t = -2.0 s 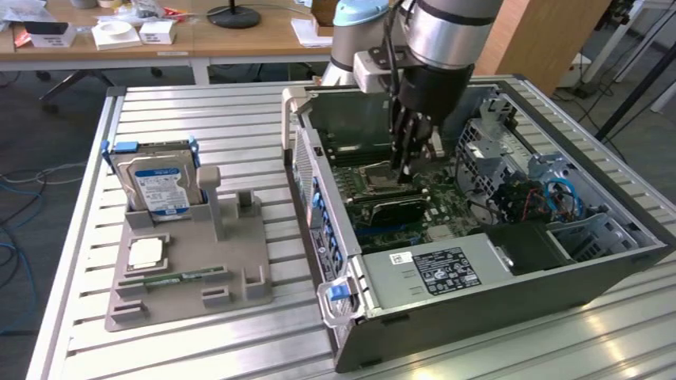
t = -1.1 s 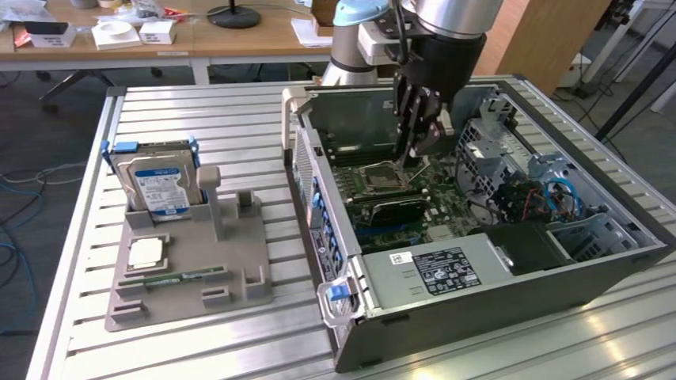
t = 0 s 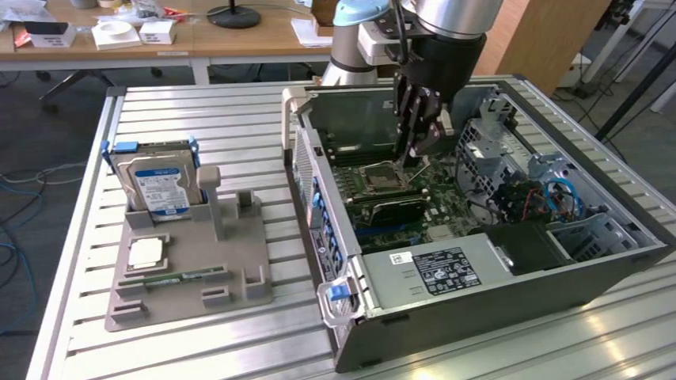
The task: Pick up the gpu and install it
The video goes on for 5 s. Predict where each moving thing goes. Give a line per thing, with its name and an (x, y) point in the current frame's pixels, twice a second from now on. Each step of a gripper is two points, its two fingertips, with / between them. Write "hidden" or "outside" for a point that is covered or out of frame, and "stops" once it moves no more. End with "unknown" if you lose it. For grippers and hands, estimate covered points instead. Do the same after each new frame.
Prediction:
gripper: (400, 152)/(406, 164) (401, 154)/(405, 162) (403, 158)/(403, 158) (403, 158)/(403, 158) (401, 162)/(401, 162) (400, 167)/(400, 167) (398, 172)/(398, 172) (397, 176)/(397, 176) (395, 181)/(395, 181) (394, 185)/(394, 185) (393, 189)/(393, 189)

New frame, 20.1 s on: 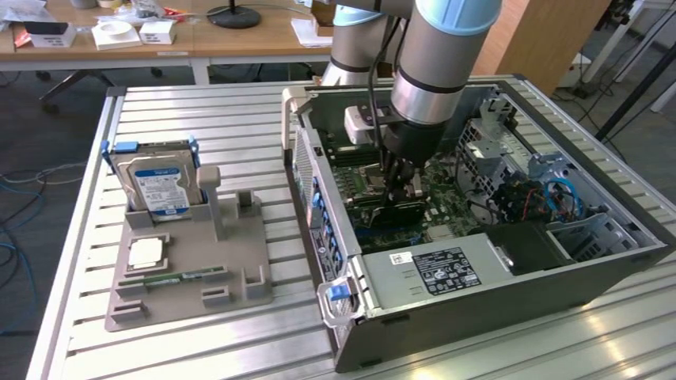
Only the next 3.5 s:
gripper: (386, 204)/(386, 204) (386, 204)/(386, 204) (386, 204)/(386, 204) (387, 202)/(387, 202) (388, 199)/(388, 199) (390, 194)/(390, 195) (392, 188)/(392, 188) (395, 180)/(395, 180)

